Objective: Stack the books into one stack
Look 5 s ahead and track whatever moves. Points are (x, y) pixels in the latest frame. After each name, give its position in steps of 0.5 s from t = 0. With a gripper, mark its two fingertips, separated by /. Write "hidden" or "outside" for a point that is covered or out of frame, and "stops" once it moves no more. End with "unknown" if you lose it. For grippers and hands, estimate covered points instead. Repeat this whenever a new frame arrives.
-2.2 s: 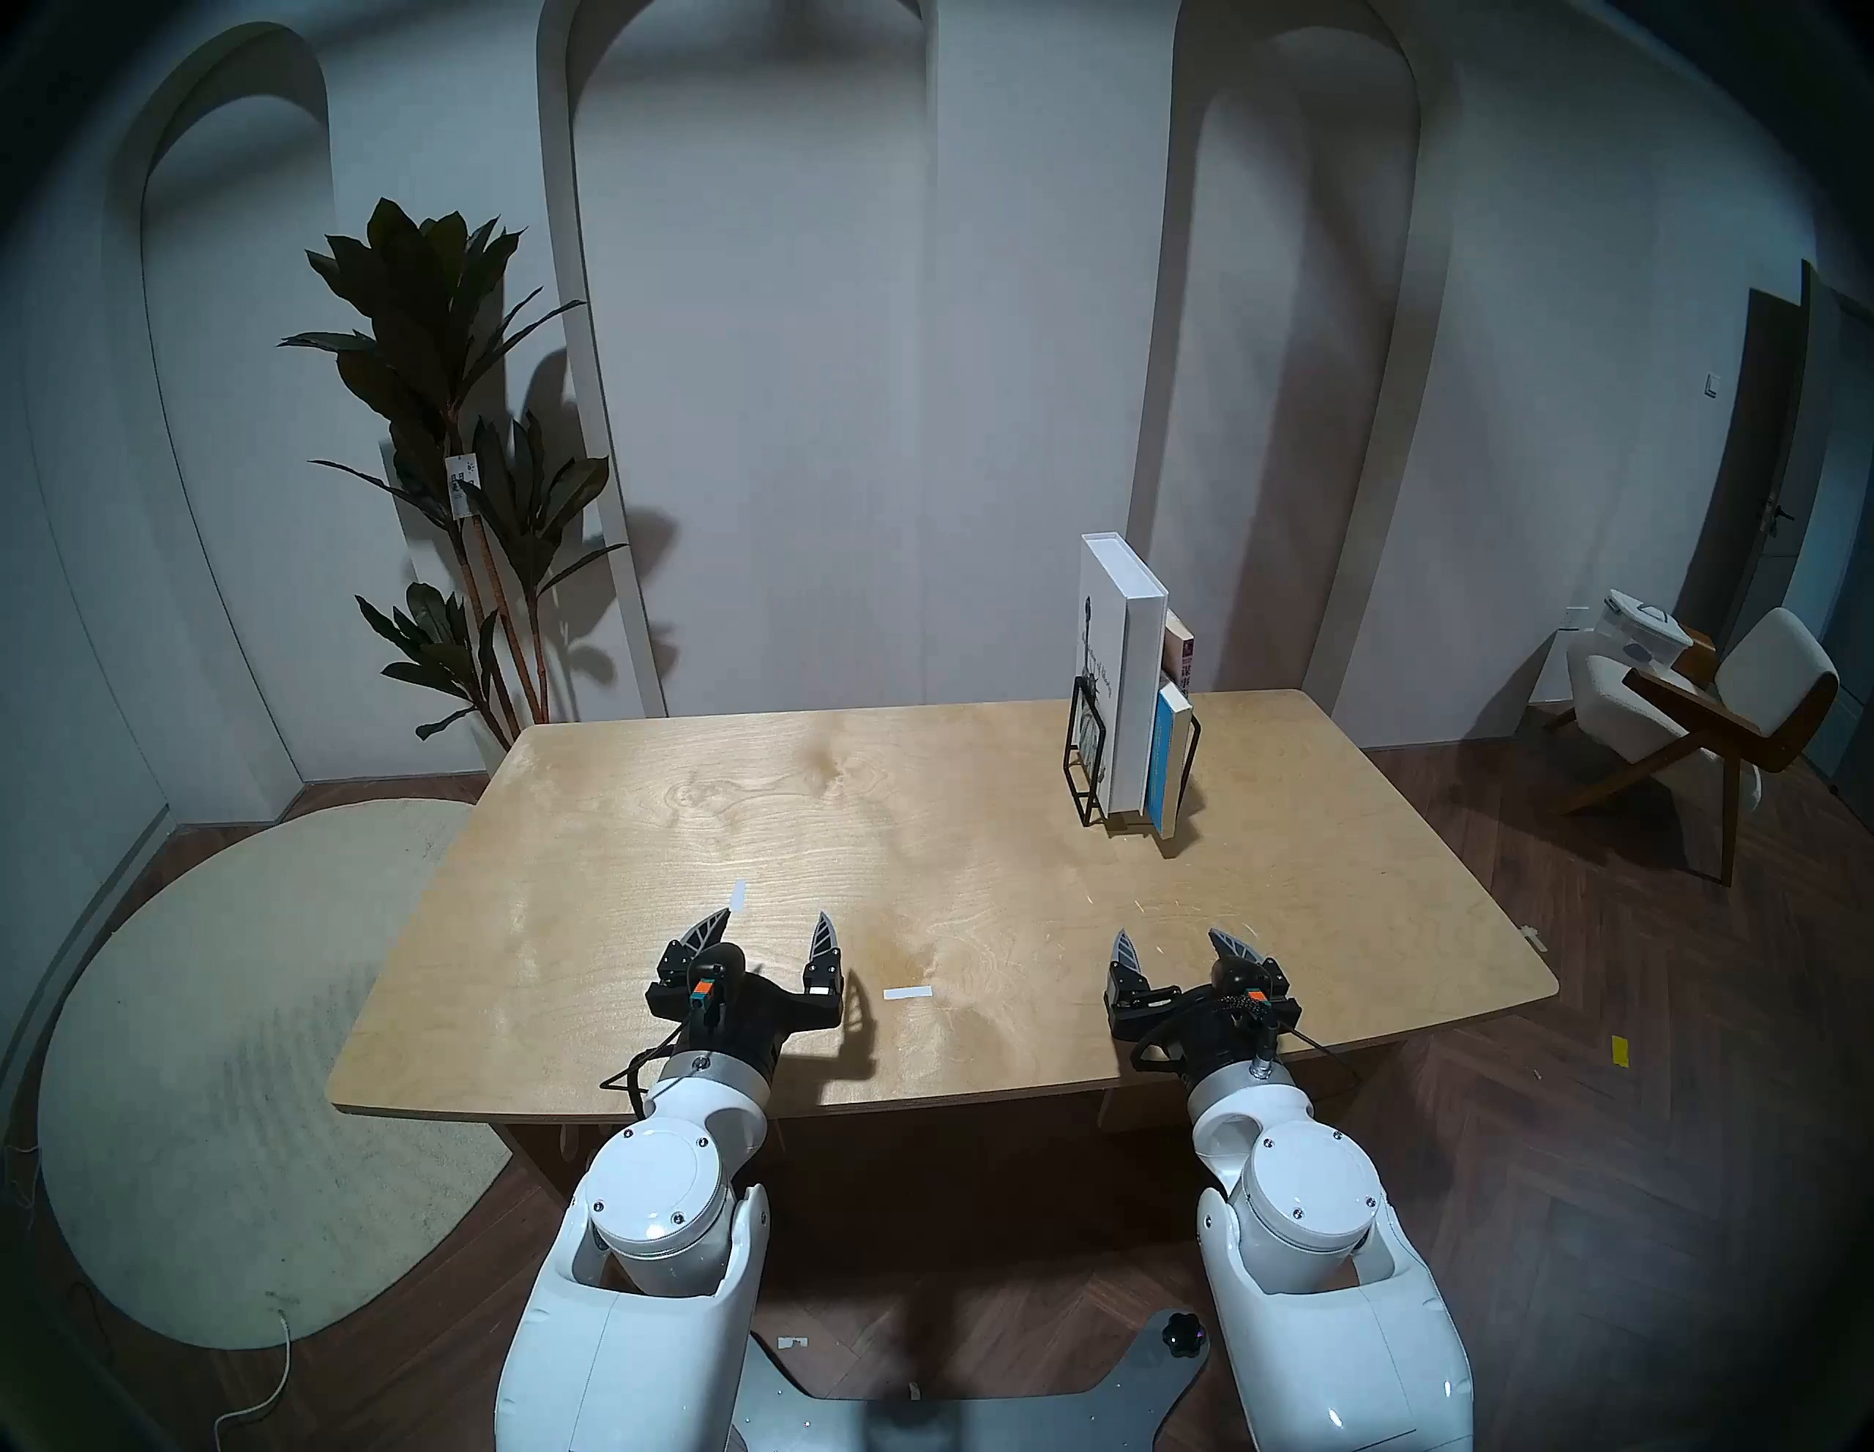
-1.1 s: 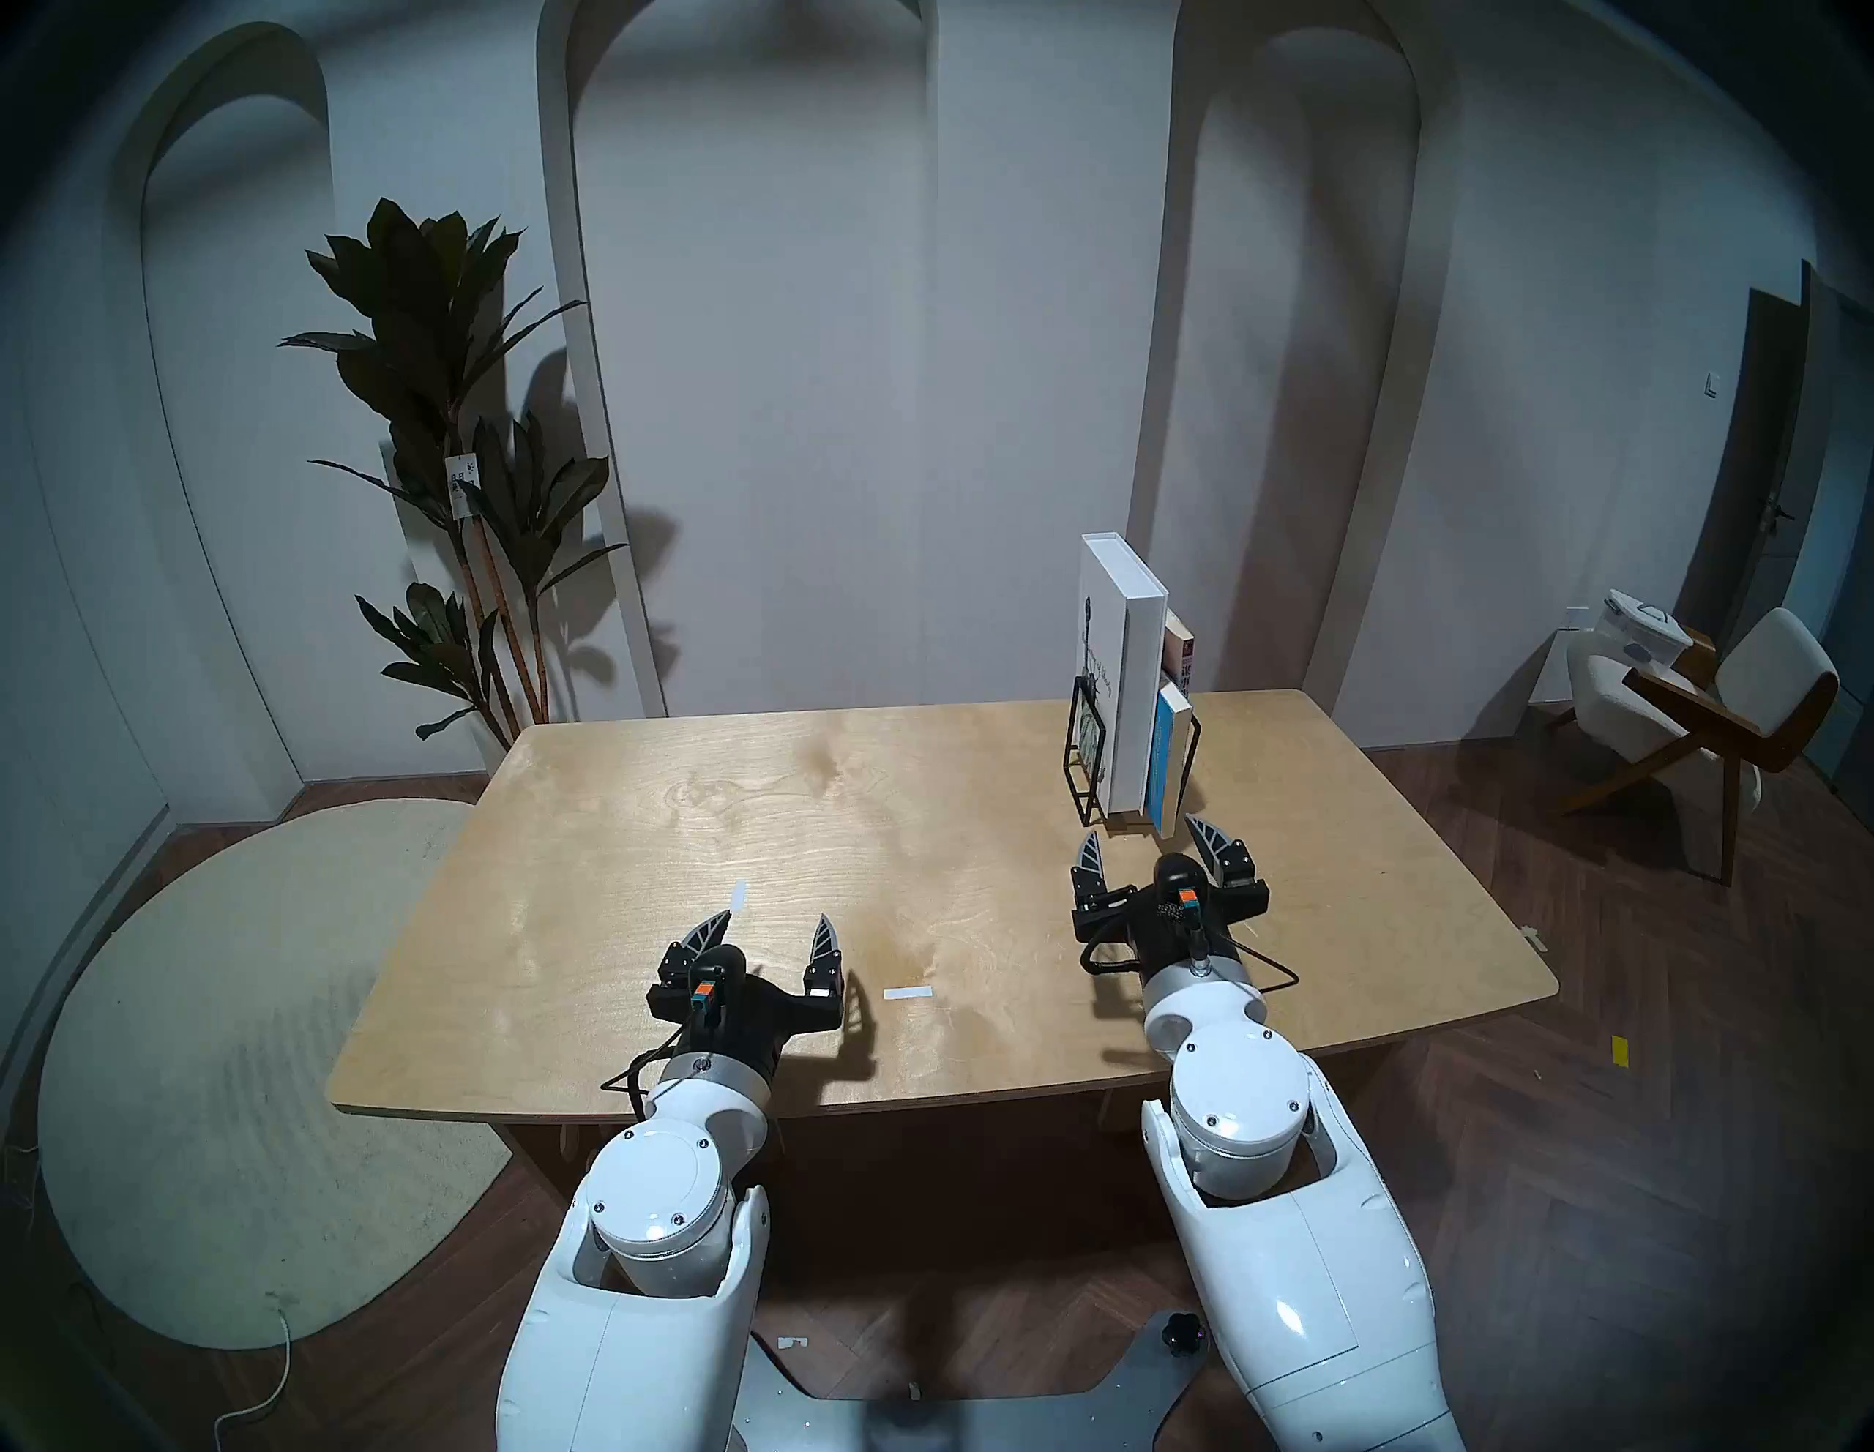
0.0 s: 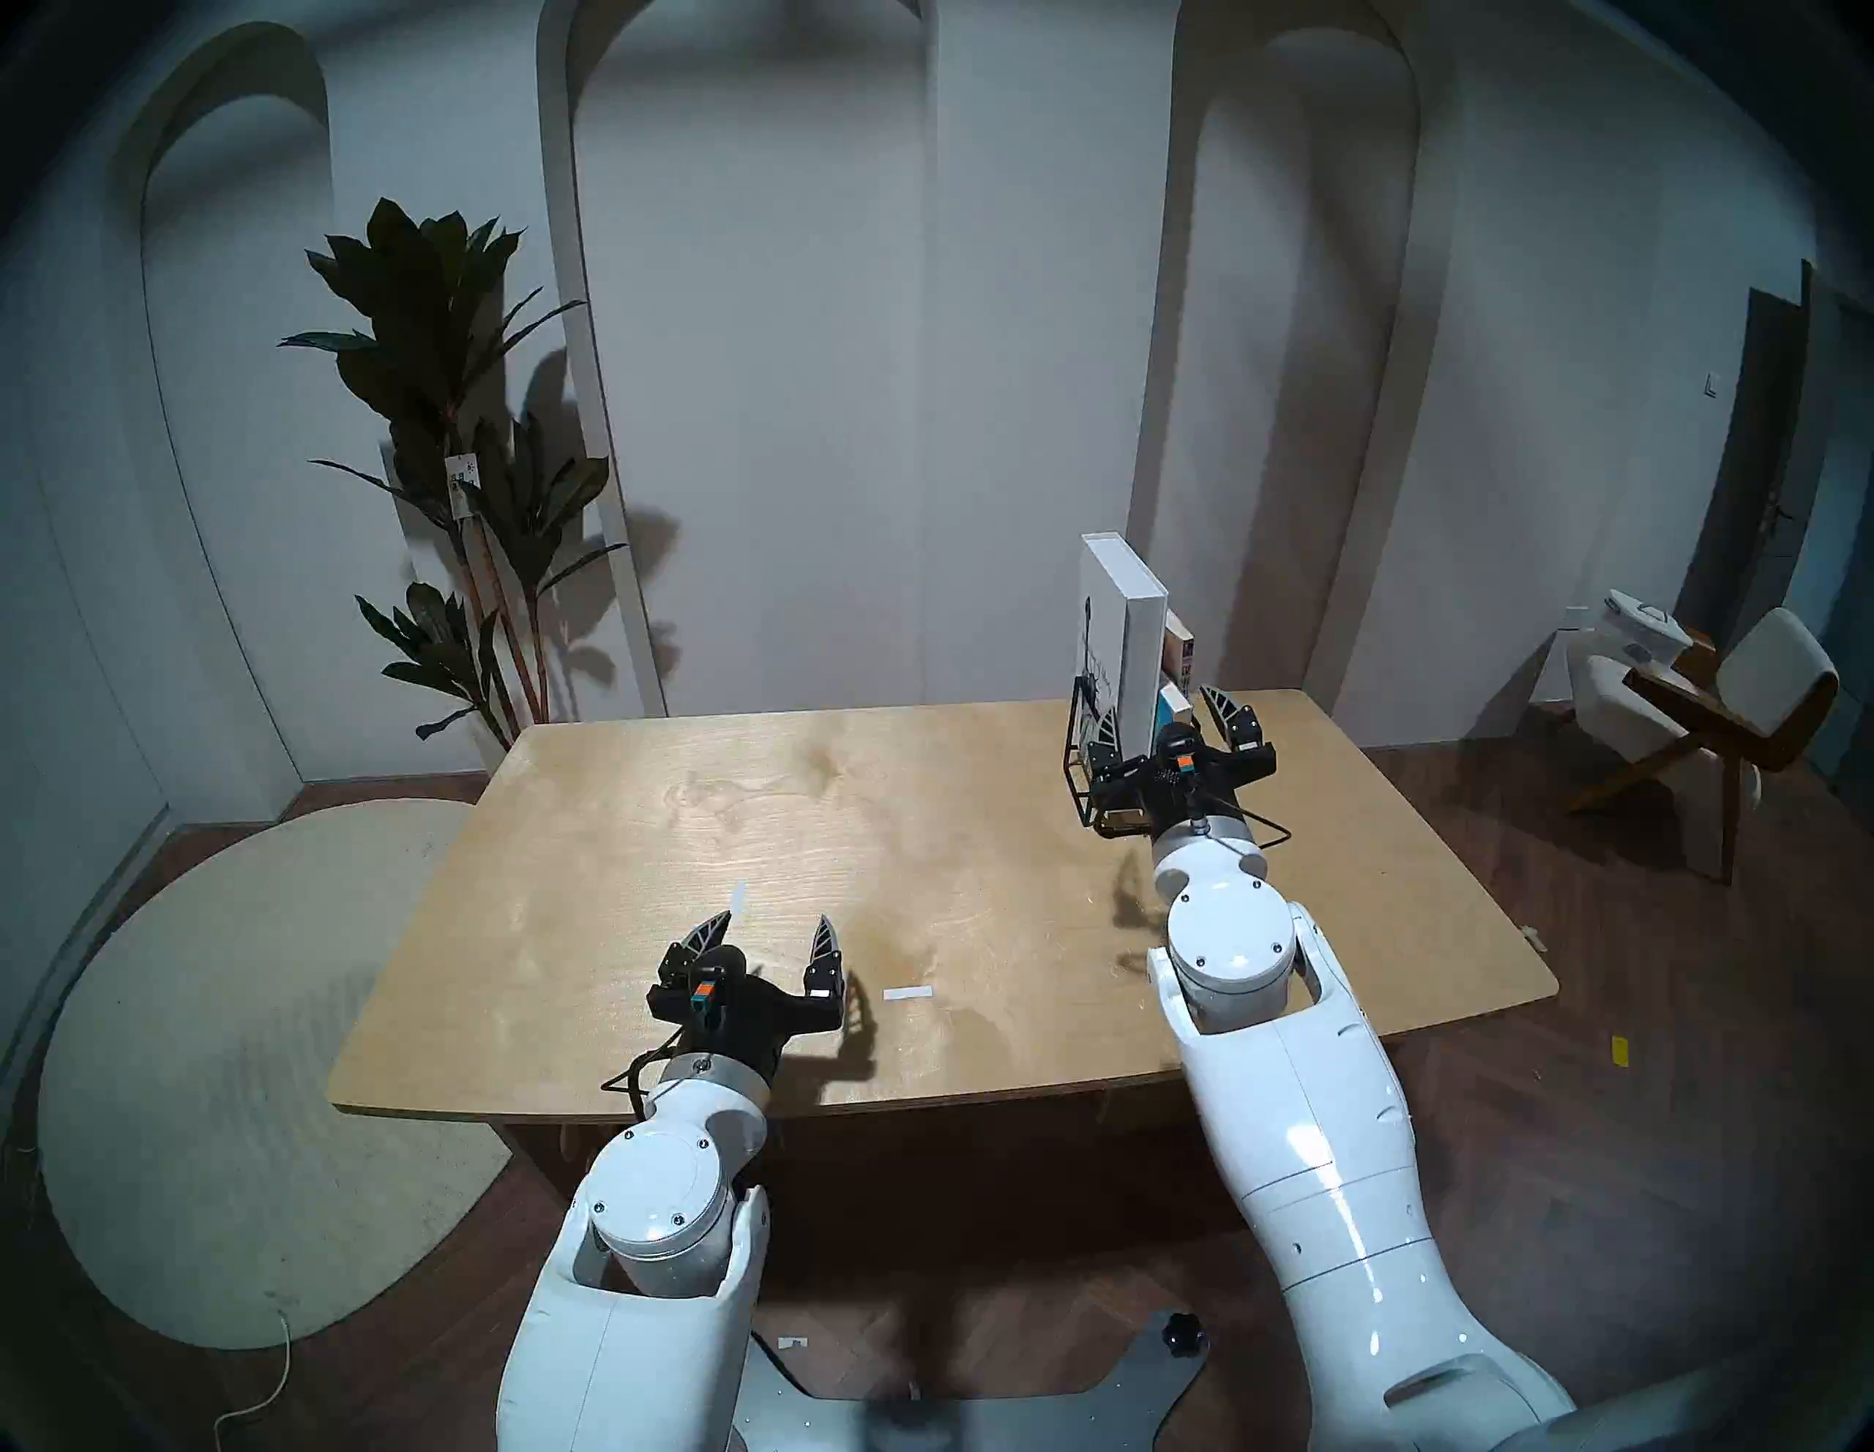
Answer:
thick white book: (1119, 673) (1119, 673) (1119, 673) (1119, 673) (1119, 673) (1119, 673) (1119, 673) (1117, 672) (1121, 660) (1130, 644) (1114, 596)
robot's right gripper: (1187, 685)/(1102, 705) (1191, 649)/(1108, 673) (1187, 632)/(1107, 661) (1159, 616)/(1081, 645) (1151, 618)/(1076, 640) (1154, 622)/(1079, 642) (1166, 618)/(1091, 638) (1144, 620)/(1071, 645) (1130, 624)/(1101, 632) (1140, 598)/(1112, 605) (1133, 539)/(1103, 548)

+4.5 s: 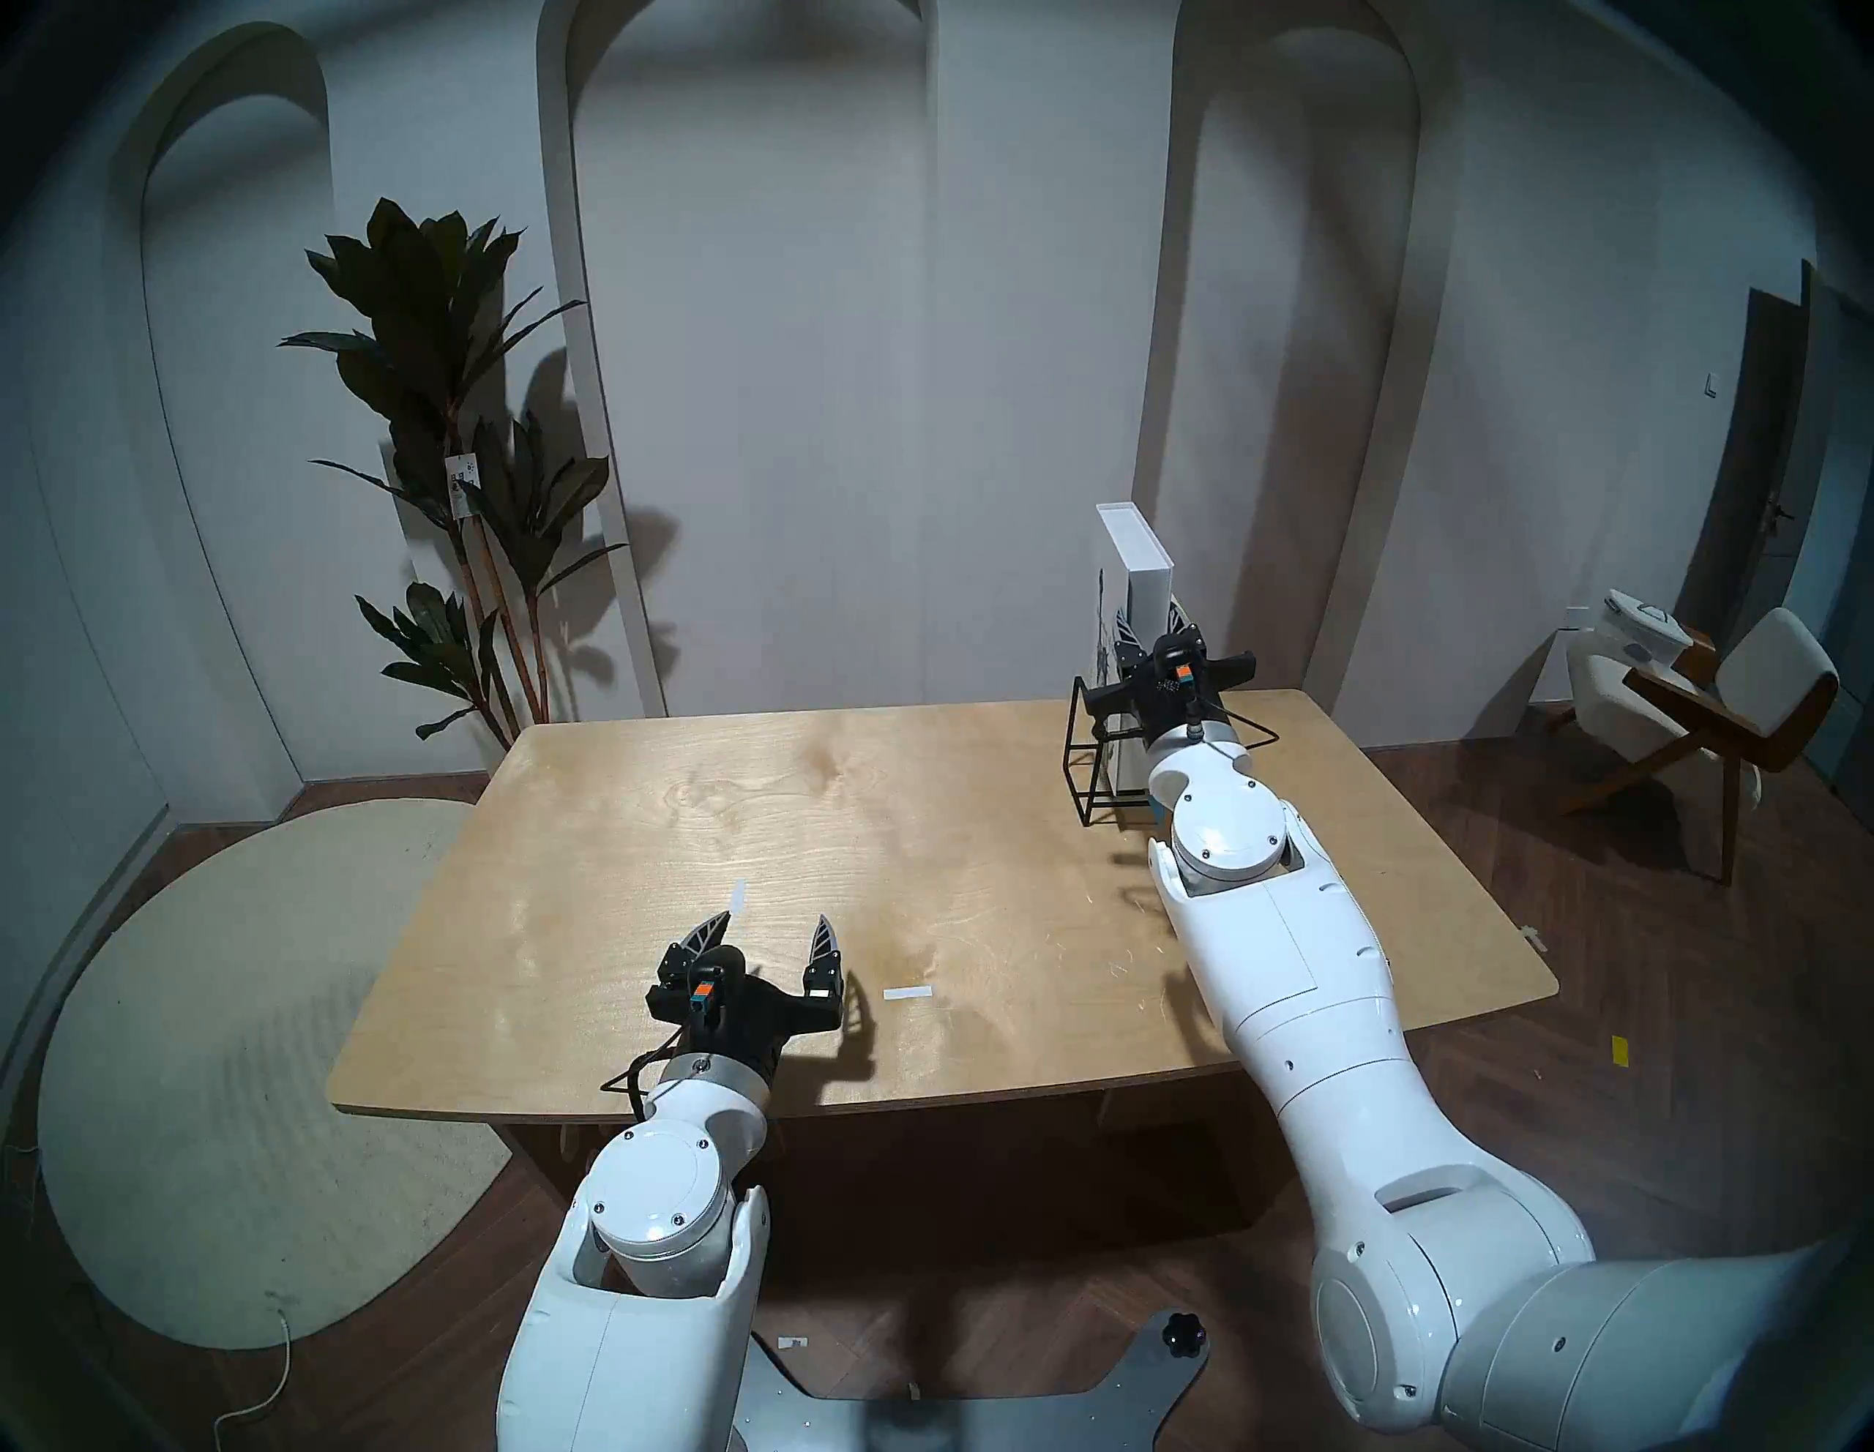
thick white book: (1130, 644) (1114, 596) (1098, 548) (1044, 550) (979, 563) (915, 577) (904, 682) (925, 756) (925, 785) (911, 786) (911, 797)
robot's right gripper: (1140, 598)/(1112, 605) (1133, 539)/(1103, 548) (1106, 514)/(1076, 524) (1117, 478)/(1085, 488) (1052, 441)/(1021, 456) (897, 543)/(880, 573) (866, 706)/(864, 734) (884, 774)/(882, 800) (885, 795)/(882, 820) (858, 795)/(855, 819) (863, 798)/(851, 874)

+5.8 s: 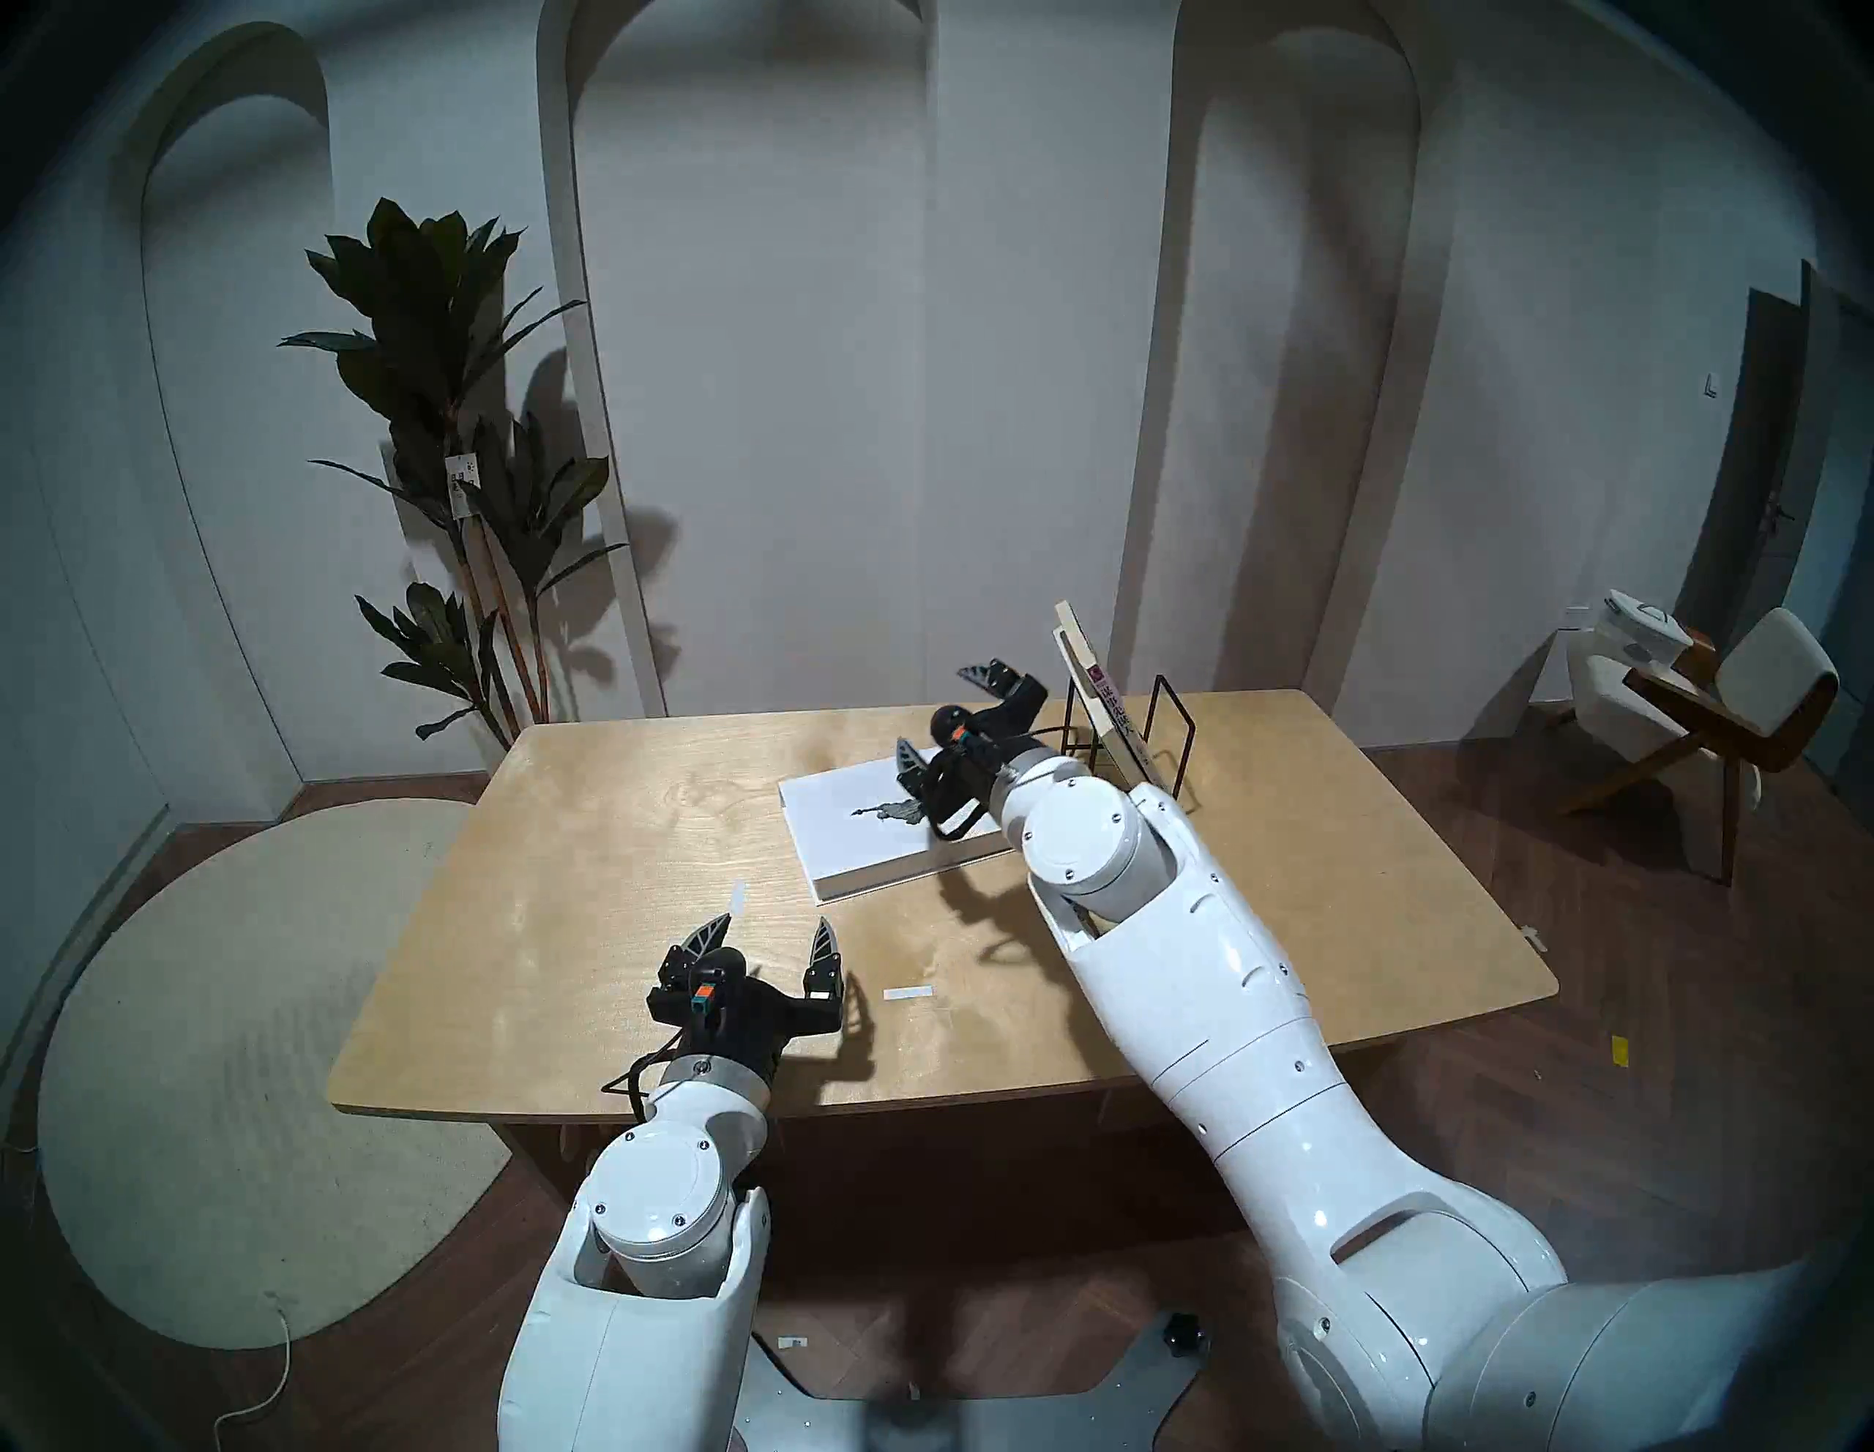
robot's left gripper: (723, 921)/(811, 925) (724, 925)/(812, 929) (725, 929)/(813, 933) (725, 928)/(813, 931) (724, 922)/(812, 926) (723, 921)/(811, 924) (749, 918)/(835, 923) (855, 868)/(936, 882) (975, 890)/(1047, 895) (1035, 844)/(1101, 837) (1056, 808)/(1123, 798)
robot's right gripper: (948, 669)/(896, 732) (1067, 583)/(995, 634) (1213, 602)/(1126, 639) (1420, 694)/(1322, 700) (1412, 768)/(1319, 763) (1363, 802)/(1281, 809) (1335, 808)/(1260, 821) stops

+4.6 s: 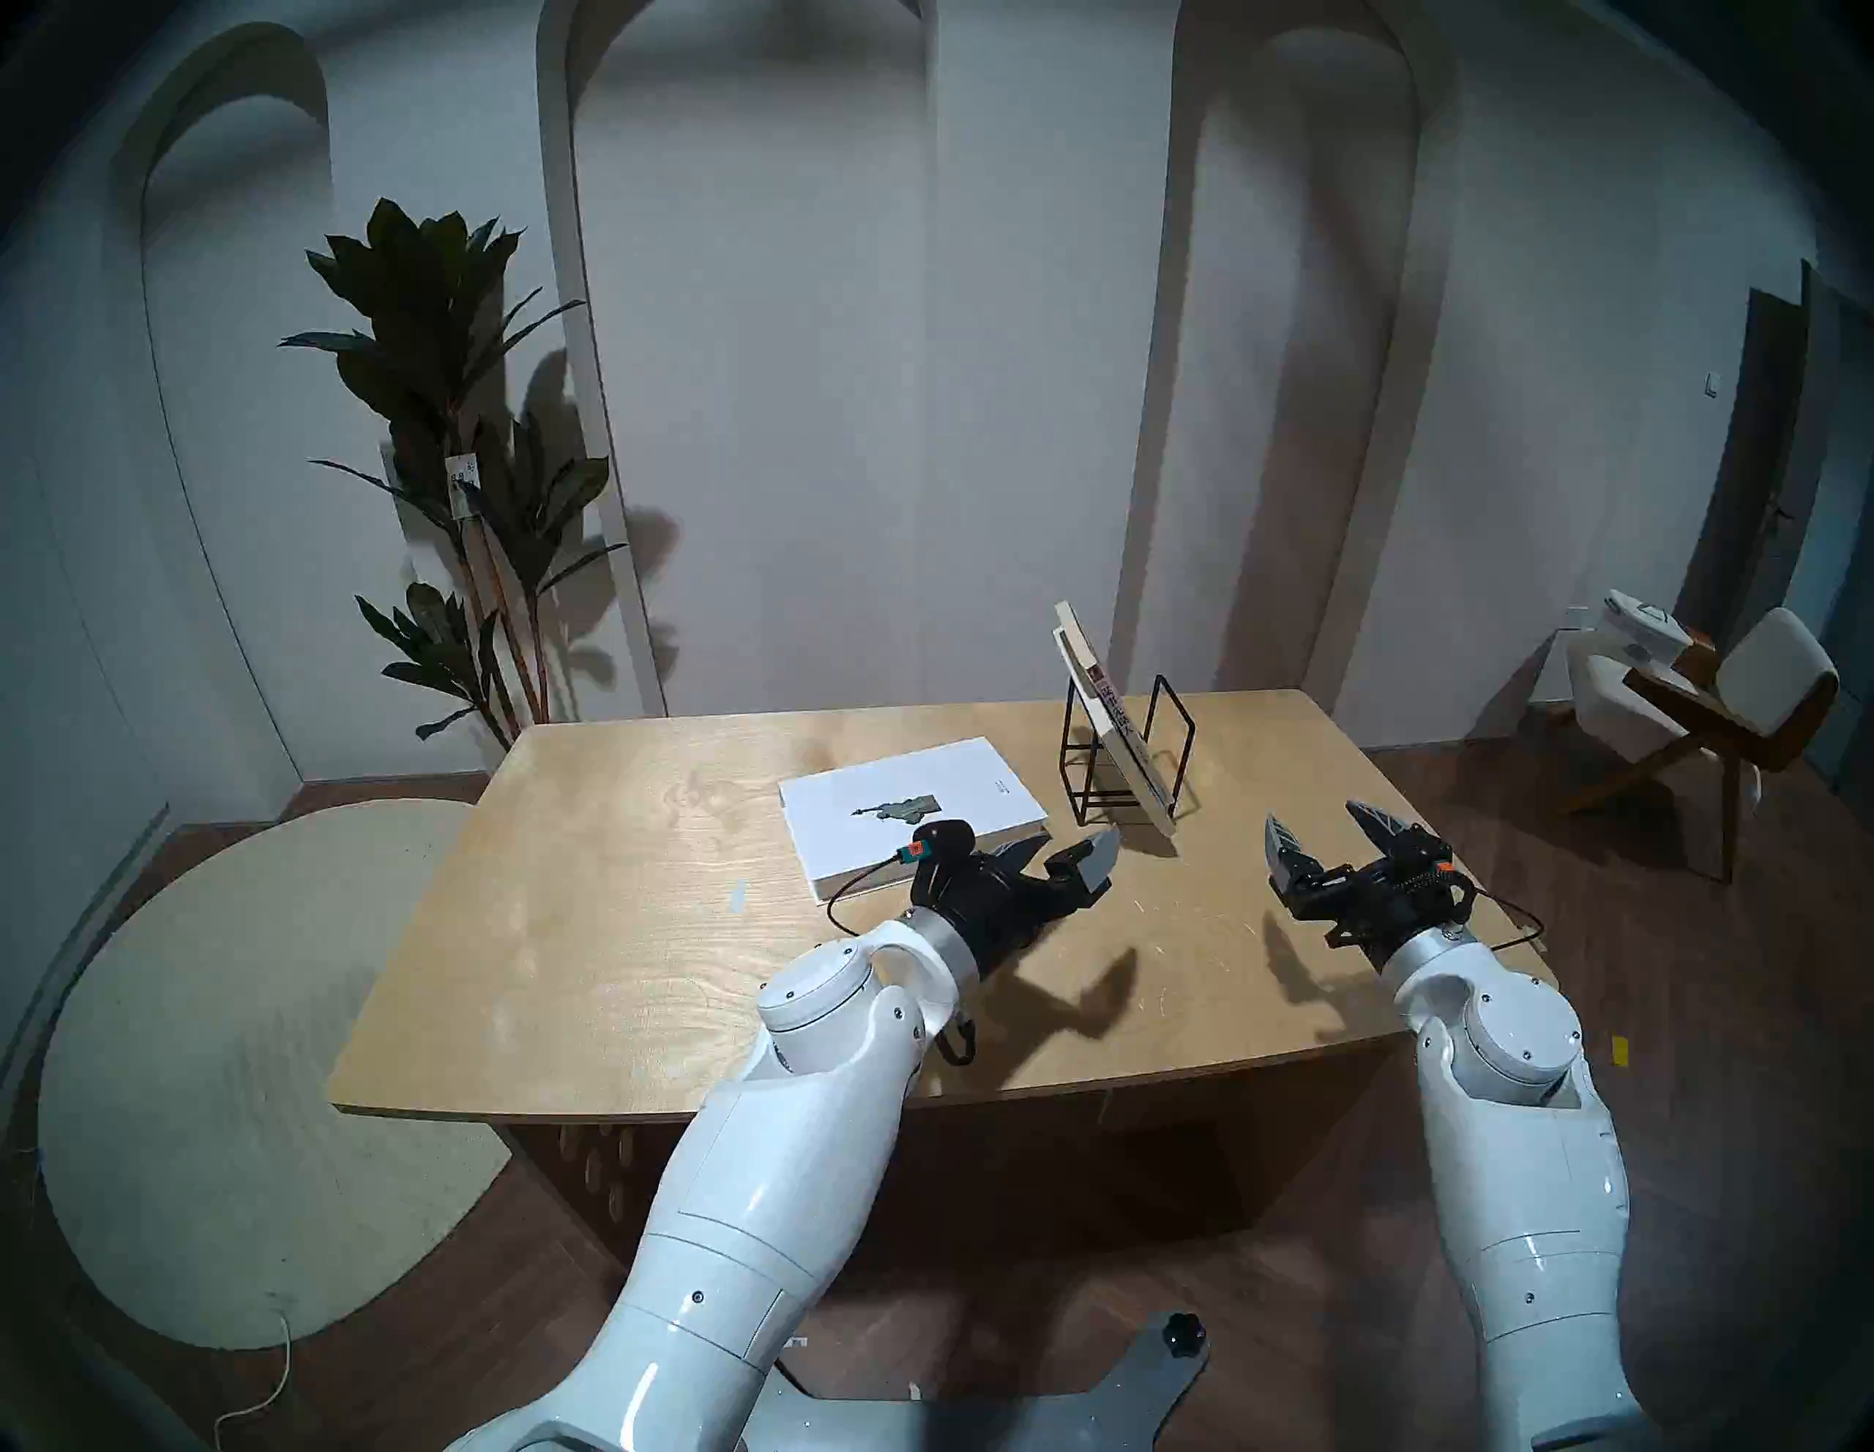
robot's left gripper: (1040, 835)/(1106, 828) (1060, 807)/(1127, 797) (1074, 772)/(1143, 761) (1107, 744)/(1181, 741) (1092, 743)/(1172, 749) (1051, 744)/(1129, 745) (1028, 669)/(1109, 663) (1020, 749)/(1097, 751) (1025, 788)/(1098, 786) (1048, 768)/(1119, 764) (1045, 764)/(1110, 745)

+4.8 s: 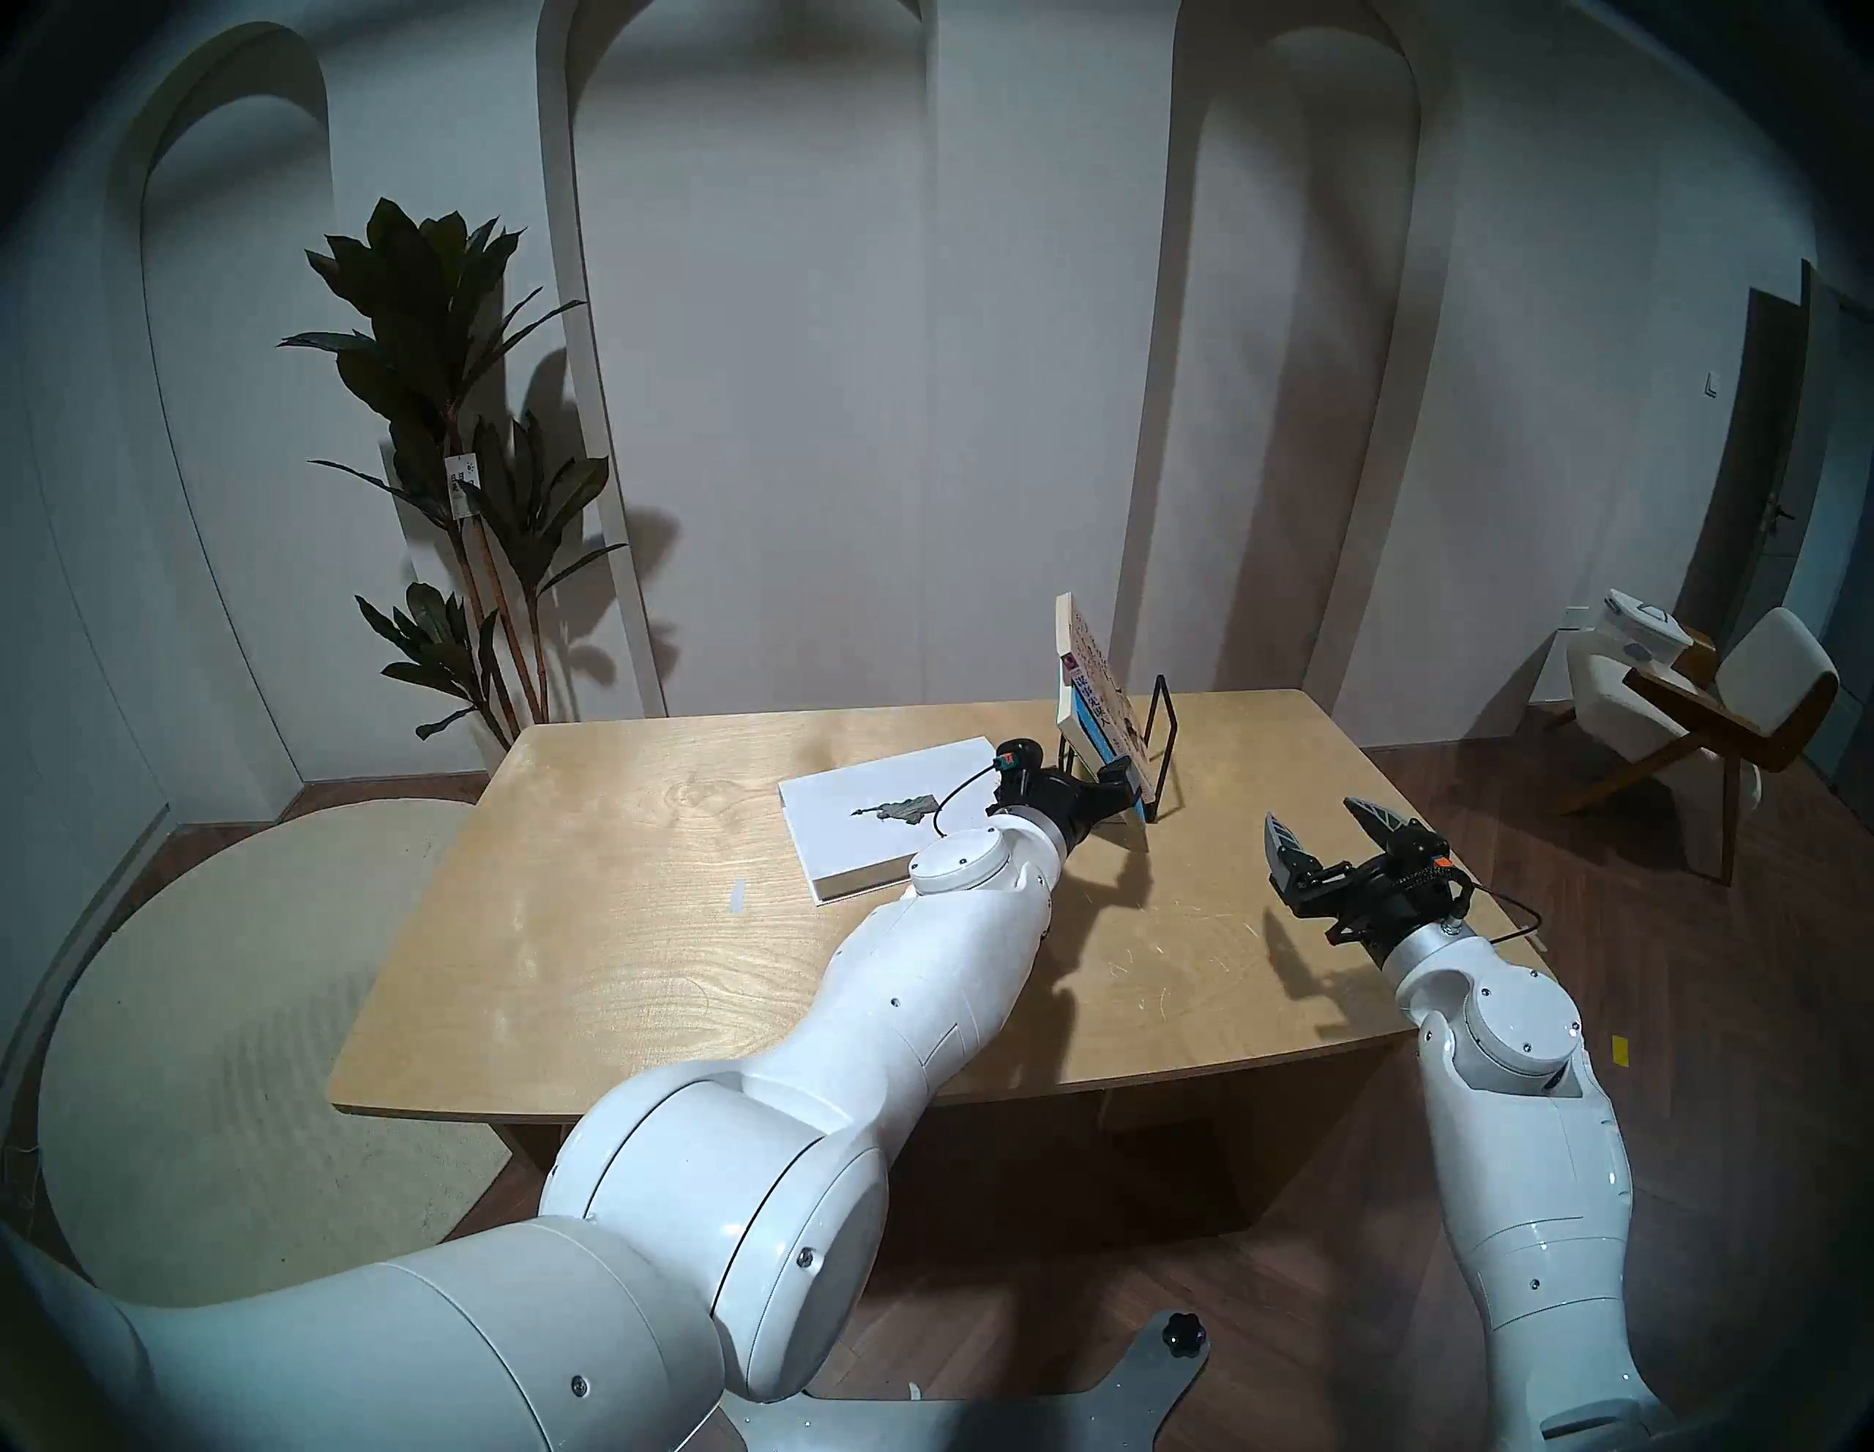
blue and green book: (1101, 746) (1101, 746) (1101, 746) (1103, 746) (1111, 739) (1127, 723) (1121, 694) (1104, 638) (1062, 557) (954, 546) (904, 626)
robot's left gripper: (1049, 767)/(1116, 754) (1050, 767)/(1112, 743) (1060, 756)/(1122, 729) (1063, 760)/(1126, 735) (1104, 753)/(1107, 751) (1126, 732)/(1130, 732) (1120, 704)/(1124, 704) (1095, 650)/(1099, 649) (1061, 575)/(1065, 575) (946, 525)/(950, 525) (859, 625)/(863, 625)

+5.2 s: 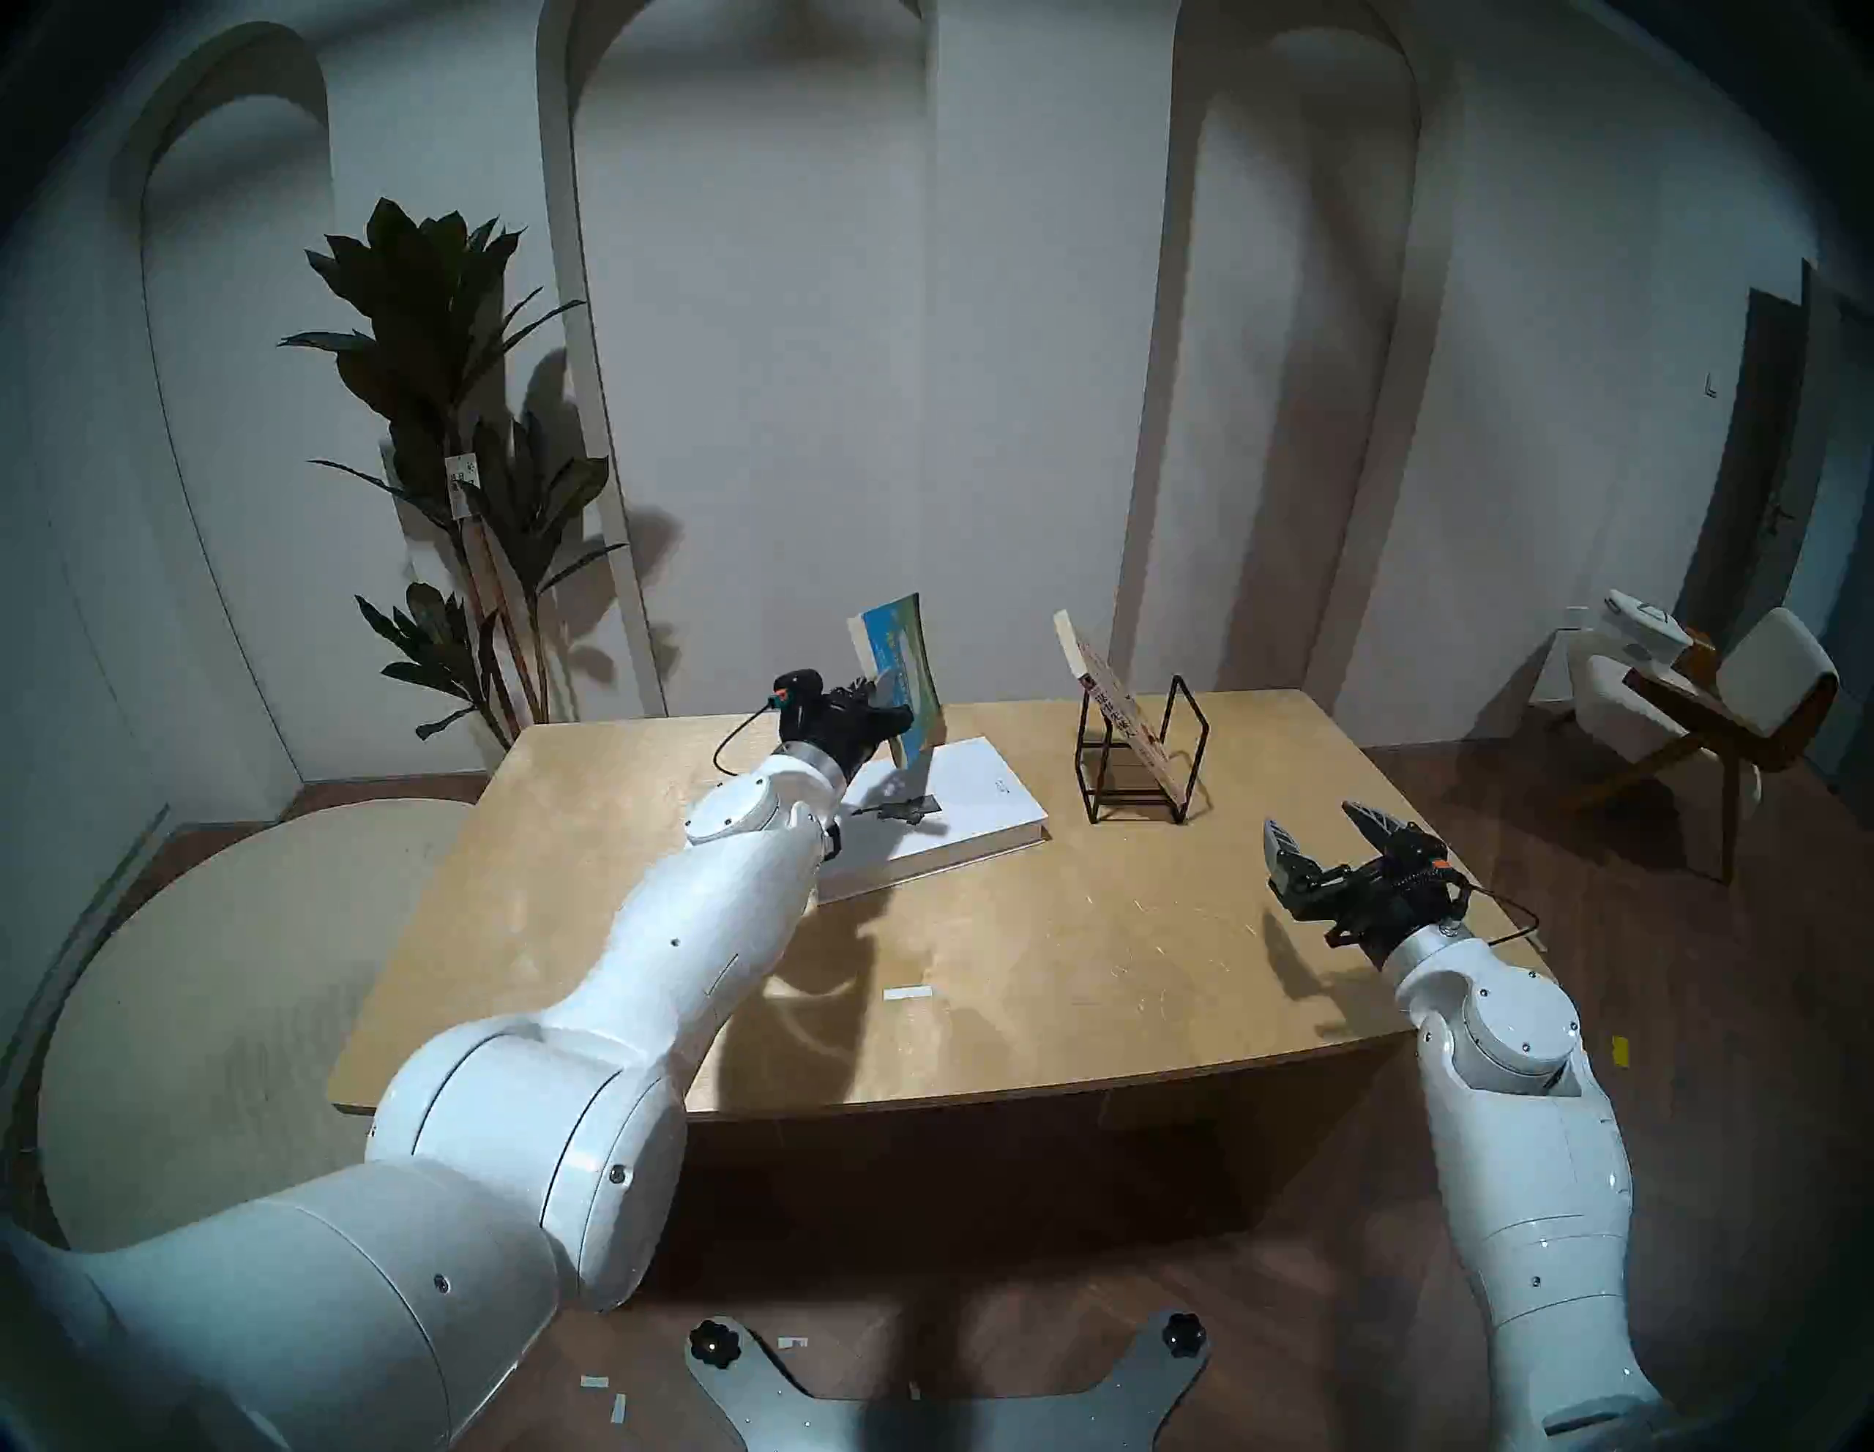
thick white book: (911, 814) (911, 814) (914, 817) (923, 833) stops
blue and green book: (899, 682) (879, 629) (902, 708) (920, 741) (932, 771) (923, 793) (913, 815) stops
robot's left gripper: (870, 668)/(873, 667) (848, 627)/(851, 627) (864, 696)/(867, 696) (896, 725)/(898, 724) (870, 799)/(872, 797) (862, 865)/(865, 864) (825, 870)/(891, 885) (705, 785)/(777, 823) (689, 692)/(771, 737) (670, 685)/(755, 723) (661, 676)/(749, 710)
robot's right gripper: (1328, 799)/(1257, 815) (1328, 802)/(1256, 817) (1327, 803)/(1256, 818) (1326, 802)/(1255, 818) (1327, 799)/(1256, 814) (1331, 794)/(1258, 809) (1332, 794)/(1260, 808) (1332, 795)/(1260, 809) (1262, 785)/(1190, 816) (1212, 755)/(1149, 802) (1177, 728)/(1125, 784)

